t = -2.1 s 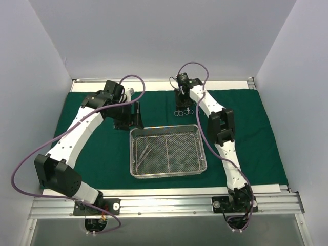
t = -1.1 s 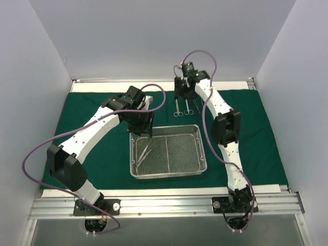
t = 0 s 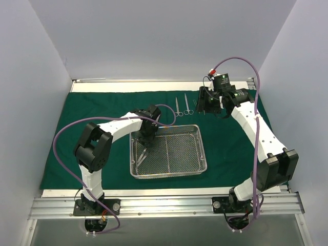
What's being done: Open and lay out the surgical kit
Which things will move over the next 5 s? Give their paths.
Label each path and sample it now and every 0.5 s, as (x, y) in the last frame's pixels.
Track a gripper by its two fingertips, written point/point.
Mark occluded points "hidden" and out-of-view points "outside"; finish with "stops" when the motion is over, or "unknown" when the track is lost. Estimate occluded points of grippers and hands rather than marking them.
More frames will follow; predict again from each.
flat steel scalpel handle: (143, 153) (143, 153) (141, 153) (144, 146) (151, 136) (159, 126) (160, 124) (162, 122) (161, 108) (158, 107) (154, 106)
left gripper: (144, 147)/(148, 148) (144, 147)/(147, 148) (142, 143)/(145, 143) (145, 135)/(148, 134) (151, 125)/(153, 124) (156, 115)/(158, 113) (152, 113)/(155, 110) (143, 110)/(150, 106) (158, 115)/(160, 113) (158, 118)/(160, 116) (157, 122)/(159, 120)
right gripper: (197, 111)/(204, 112) (197, 111)/(204, 112) (197, 111)/(204, 111) (190, 111)/(196, 111) (174, 115)/(178, 116) (157, 120)/(159, 121) (157, 121)/(159, 122) (159, 121)/(161, 123) (156, 107)/(158, 109) (158, 102)/(161, 104) (160, 98)/(165, 100)

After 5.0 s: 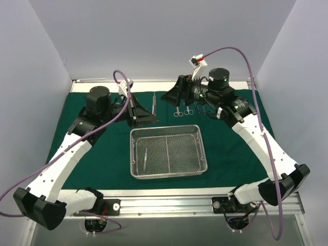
flat steel scalpel handle: (154, 106) (142, 126) (136, 145) (137, 144) (150, 115) (158, 87) (165, 91) (175, 97) hidden hidden hidden
left gripper: (157, 122)/(159, 120) (142, 144)/(143, 141) (134, 164)/(134, 161) (135, 160)/(136, 157) (139, 156)/(136, 138) (130, 128)/(134, 111) (126, 129)/(135, 113) (128, 130)/(138, 114) (132, 129)/(142, 114) stops
right gripper: (160, 98)/(165, 100) (170, 107)/(170, 118) (142, 131)/(144, 138) (139, 129)/(142, 133) (155, 109)/(156, 112) (160, 99)/(162, 100) (163, 103)/(165, 103) (174, 107)/(176, 108) (196, 103)/(199, 104) (210, 104)/(212, 104) (211, 108)/(214, 108)

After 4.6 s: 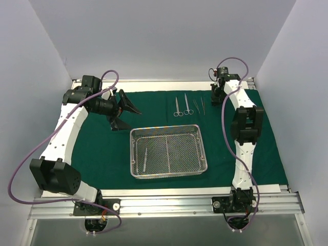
long slim steel scalpel handle: (145, 160) (145, 160) (145, 160) (145, 160) (145, 160) (145, 160) (145, 160) (145, 161) (150, 158) (149, 169) (147, 175)
left gripper: (132, 128)/(141, 113) (133, 128)/(143, 115) (134, 128)/(147, 116) (138, 141)/(154, 137) (142, 152)/(156, 151) (143, 155)/(152, 155) (144, 156)/(149, 156) (144, 156)/(147, 156) (151, 148)/(154, 146) (152, 157)/(154, 155) (151, 163)/(153, 160)
right gripper: (212, 105)/(214, 105) (211, 109)/(214, 109) (209, 112)/(214, 112) (211, 96)/(219, 97) (206, 104)/(215, 105) (208, 109)/(217, 110) (208, 110)/(216, 112) (206, 109)/(214, 110) (182, 114)/(195, 122) (166, 124)/(174, 134) (154, 140)/(162, 150)

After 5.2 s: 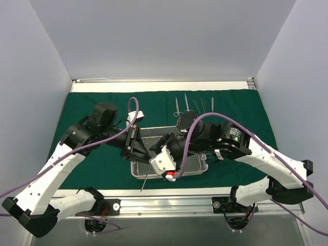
long slim steel scalpel handle: (147, 176) (146, 177) (145, 178) (147, 164) (161, 135) (193, 107) (218, 98) (221, 101) (220, 102) stops
left gripper: (151, 163)/(152, 161) (151, 164)/(153, 162) (151, 166)/(152, 163) (145, 159)/(147, 154) (132, 140)/(135, 131) (125, 128)/(129, 118) (124, 125)/(130, 115) (125, 124)/(130, 114) (126, 123)/(131, 113) stops
right gripper: (150, 149)/(158, 158) (149, 156)/(156, 163) (149, 161)/(153, 167) (155, 155)/(158, 158) (169, 132)/(171, 134) (197, 113)/(199, 115) (218, 107)/(220, 108) (221, 109)/(224, 109) (219, 110)/(222, 111) (218, 112)/(221, 113) (217, 113)/(222, 113)

